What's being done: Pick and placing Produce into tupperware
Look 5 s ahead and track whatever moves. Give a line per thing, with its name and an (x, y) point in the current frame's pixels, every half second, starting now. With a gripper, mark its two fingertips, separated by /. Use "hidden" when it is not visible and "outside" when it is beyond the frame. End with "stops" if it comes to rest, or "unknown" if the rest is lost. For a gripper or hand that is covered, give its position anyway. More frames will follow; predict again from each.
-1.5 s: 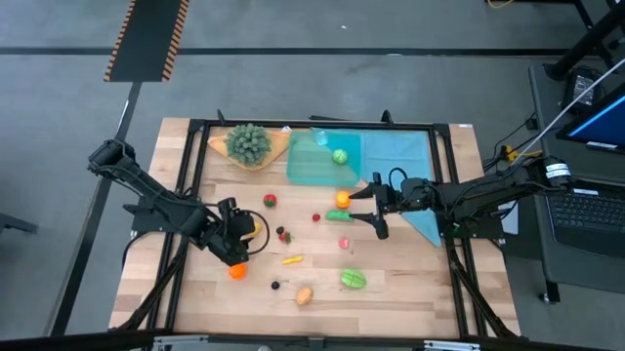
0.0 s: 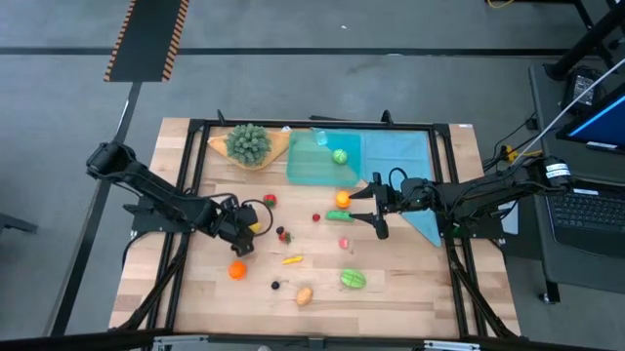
yellow lemon: (253, 229) (253, 229) (253, 229) hidden hidden hidden hidden (247, 207) (246, 211) (244, 212) (247, 195)
robot's left gripper: (251, 220)/(255, 234) (252, 221)/(256, 234) (253, 223)/(257, 236) (254, 224)/(257, 236) (254, 224)/(257, 235) (256, 222)/(259, 234) (255, 201)/(257, 213) (255, 196)/(256, 209) (255, 211)/(252, 225) (254, 210)/(251, 224) (256, 186)/(257, 199)

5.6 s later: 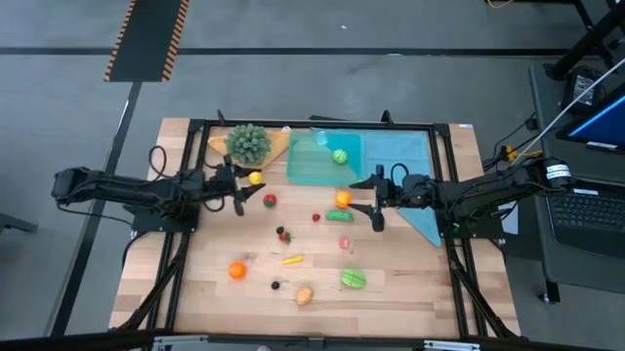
yellow lemon: (255, 178) (278, 168) (300, 155) (306, 149) (308, 144) (315, 145) (317, 154) (318, 159) (317, 163) (315, 169) (313, 174)
robot's left gripper: (263, 171)/(266, 183) (284, 160)/(289, 171) (306, 149)/(311, 160) (312, 145)/(316, 156) (313, 140)/(316, 152) (319, 143)/(322, 154) (317, 153)/(320, 163) (316, 155)/(319, 167) (317, 149)/(319, 162) (309, 140)/(310, 155) (289, 165)/(290, 181)
robot's right gripper: (348, 204)/(349, 187) (347, 199)/(350, 182) (347, 199)/(350, 182) (347, 199)/(350, 182) (348, 199)/(350, 183) (348, 200)/(350, 183) (348, 201)/(350, 184) (348, 201)/(350, 184) (348, 201)/(350, 184) (349, 208)/(350, 191) (350, 222)/(349, 205)

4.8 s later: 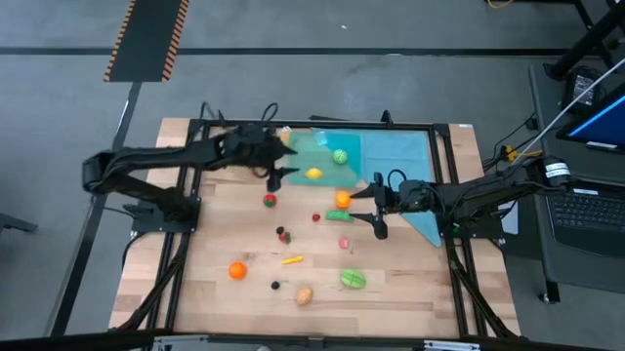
green cucumber: (339, 215) (339, 215) (339, 215) (339, 215) (339, 215) (339, 215) (337, 217) (336, 218) (334, 220) (334, 211) (335, 195)
robot's left gripper: (297, 156)/(299, 171) (281, 181)/(281, 197) (275, 201)/(274, 217) (272, 206)/(270, 222) stops
robot's right gripper: (350, 215)/(350, 198) (347, 232)/(347, 215) (337, 242)/(336, 224) (341, 233)/(342, 215) (340, 222)/(342, 206) (344, 226)/(344, 209) (341, 230)/(342, 214) (340, 229)/(342, 215) (340, 226)/(341, 219) (336, 223)/(337, 216) (332, 207)/(334, 200)

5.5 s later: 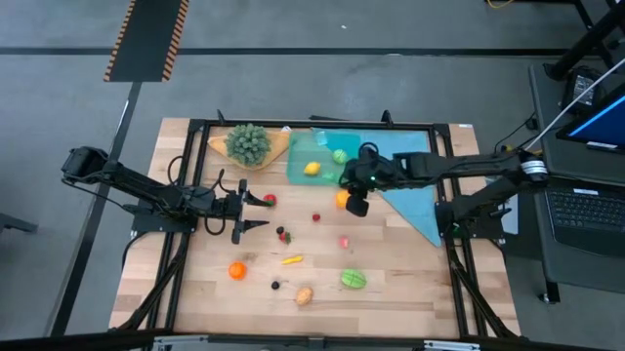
green cucumber: (336, 178) (348, 183) (358, 183) (362, 185) (367, 176) (365, 163) (355, 152) (340, 145) (332, 148) stops
robot's right gripper: (342, 187)/(344, 179) (348, 193)/(350, 187) (355, 191)/(357, 184) (361, 195)/(362, 188) (363, 179)/(366, 173) (365, 170)/(368, 164) (349, 154)/(354, 149) (335, 149)/(340, 143) (330, 156)/(334, 150) (337, 160)/(339, 154) (337, 150)/(340, 144)

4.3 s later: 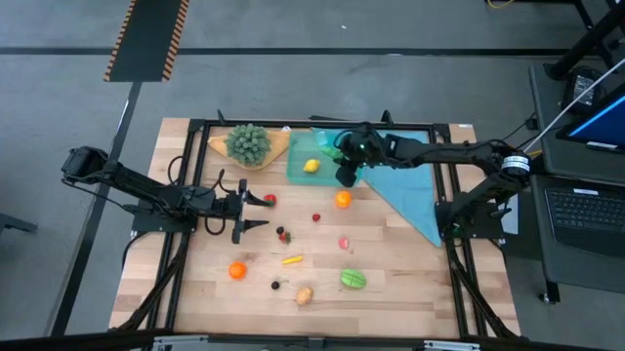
green cucumber: (332, 152) (334, 152) (336, 153) (336, 155) (333, 163) (332, 167) stops
robot's right gripper: (335, 161)/(338, 155) (337, 152)/(340, 146) (338, 152)/(341, 147) (337, 163)/(339, 157) (333, 171)/(335, 166) (333, 173)/(336, 167) (331, 171)/(335, 161) (320, 159)/(324, 150) (317, 167)/(322, 156) (328, 195)/(330, 181) (336, 205)/(338, 191)

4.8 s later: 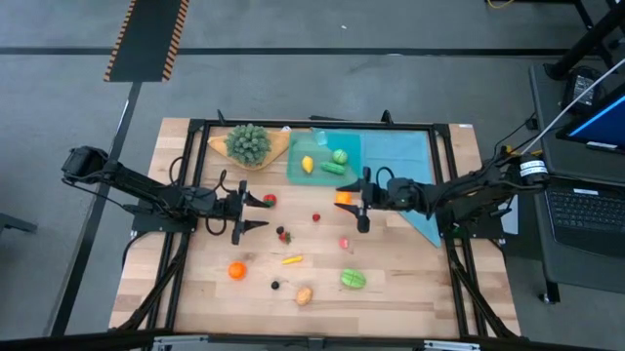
robot's left gripper: (271, 208)/(270, 223) (271, 199)/(272, 213) (264, 182)/(273, 193) (261, 183)/(274, 192) (261, 193)/(273, 200) (260, 191)/(273, 198) (261, 190)/(273, 198) (262, 185)/(275, 192) (264, 189)/(278, 198) stops

